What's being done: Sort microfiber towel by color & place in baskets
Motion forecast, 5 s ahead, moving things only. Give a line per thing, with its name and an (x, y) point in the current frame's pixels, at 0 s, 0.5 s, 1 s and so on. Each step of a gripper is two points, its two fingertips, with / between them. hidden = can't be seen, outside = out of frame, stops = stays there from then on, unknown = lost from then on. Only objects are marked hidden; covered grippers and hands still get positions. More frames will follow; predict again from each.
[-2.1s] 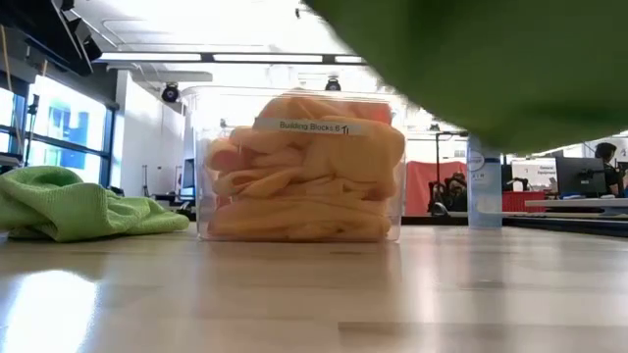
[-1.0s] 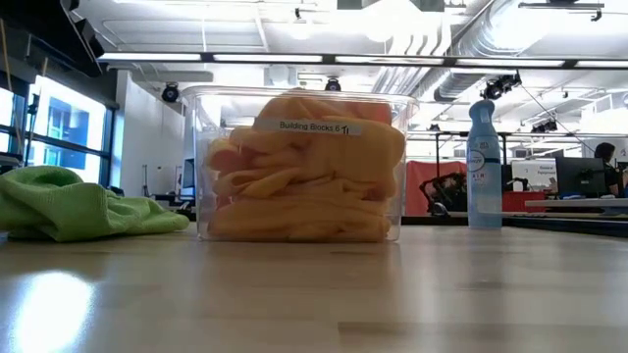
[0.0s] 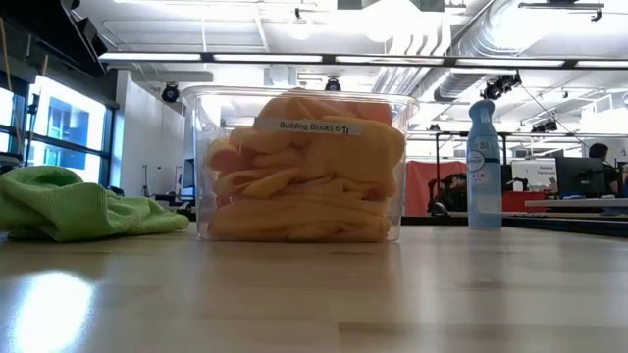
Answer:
robot's left gripper: (103, 76)/(96, 68) (104, 76)/(95, 68) (115, 76)/(108, 69) (111, 75)/(102, 69) (110, 76)/(102, 69) (110, 76)/(102, 69) (111, 76)/(103, 69) (112, 76)/(103, 69) (112, 76)/(104, 69) (114, 62)/(107, 52) (101, 44)/(95, 32)

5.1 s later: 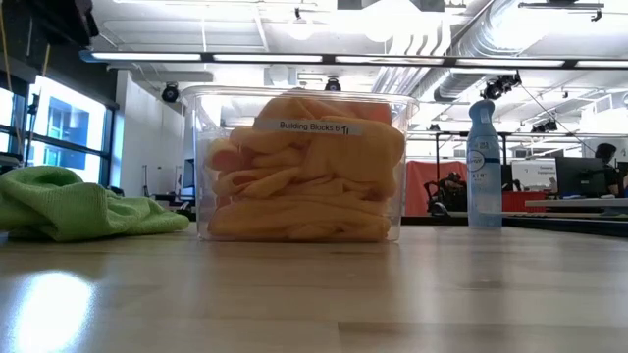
robot's left gripper: (92, 46)/(87, 37) (28, 4)/(28, 4) outside outside outside outside outside outside outside outside outside

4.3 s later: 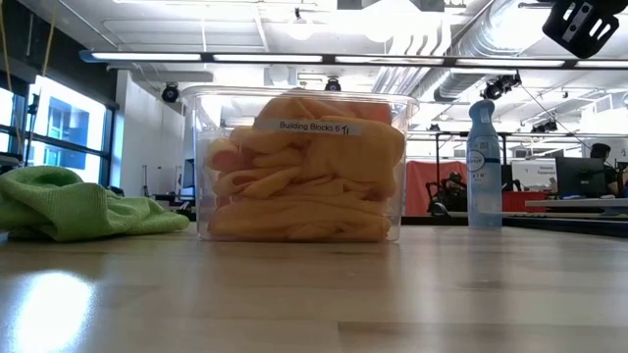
orange microfiber towel: hidden hidden hidden hidden hidden (67, 120) (177, 77) (286, 35) (277, 67) (310, 93) (306, 132)
robot's left gripper: outside outside outside outside outside outside outside outside outside (333, 62)/(333, 62) (328, 174)/(328, 174)
robot's right gripper: outside outside outside outside outside outside (533, 3)/(533, 3) (499, 11)/(499, 11) (483, 16)/(483, 16) (458, 56)/(458, 56) (457, 51)/(457, 51)

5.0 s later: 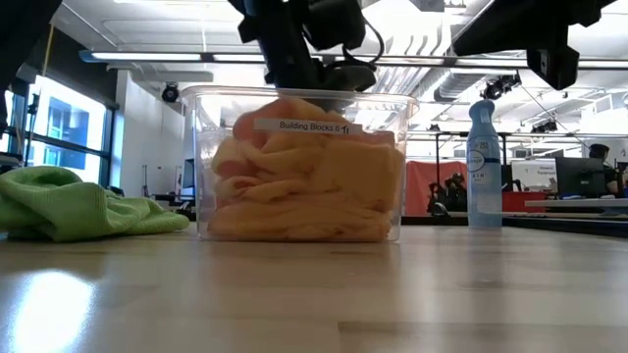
green microfiber towel: (77, 208) (77, 208) (77, 208) (77, 208) (77, 208) (77, 208) (77, 208) (77, 209) (78, 202) (120, 167) (159, 132)
orange microfiber towel: (306, 132) (307, 124) (307, 117) (307, 111) stops
robot's left gripper: (328, 174)/(328, 174) (326, 179)/(330, 178) (321, 137)/(330, 132) (303, 48)/(309, 40) (151, 36)/(150, 29) (47, 130)/(48, 129) (66, 160)/(73, 159) (60, 177)/(68, 177) (62, 181)/(63, 181) (134, 88)/(134, 88) (179, 12)/(179, 12)
robot's right gripper: (457, 51)/(457, 51) (460, 52)/(460, 52) (464, 52)/(464, 52) (464, 52)/(464, 52) (461, 52)/(461, 52) (454, 54)/(454, 54) (449, 58)/(449, 58) (449, 58)/(449, 58) (450, 59)/(450, 59) (450, 59)/(450, 59) (427, 4)/(427, 4)

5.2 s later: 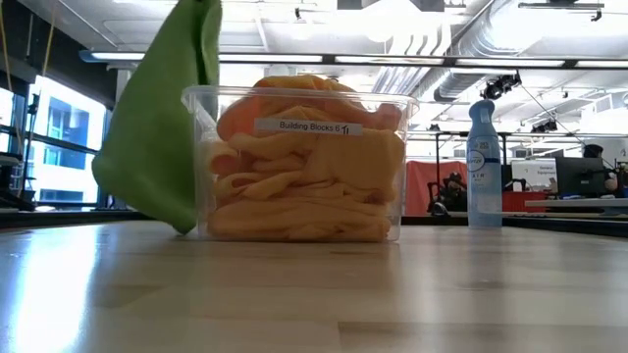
green microfiber towel: (167, 123) (228, 84) (252, 75) (267, 64) (282, 58) (296, 60) (338, 40) hidden hidden hidden hidden
robot's left gripper: (198, 2)/(198, 2) outside outside outside outside outside outside outside (185, 32)/(188, 21) (161, 56)/(167, 45) (174, 56)/(180, 45)

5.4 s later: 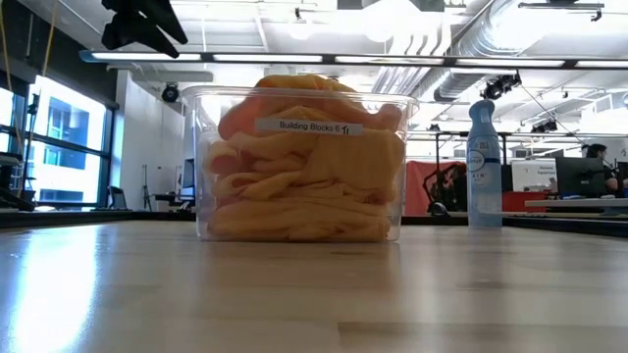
robot's left gripper: (178, 56)/(185, 44) (178, 55)/(185, 44) (178, 56)/(185, 45) (179, 56)/(185, 45) (179, 56)/(185, 45) (179, 56)/(184, 45) (190, 34)/(190, 33) (186, 14)/(186, 14) (150, 55)/(150, 55) (144, 54)/(144, 54) (145, 71)/(145, 71)
robot's right gripper: outside outside outside outside outside outside outside outside outside outside (465, 1)/(465, 1)

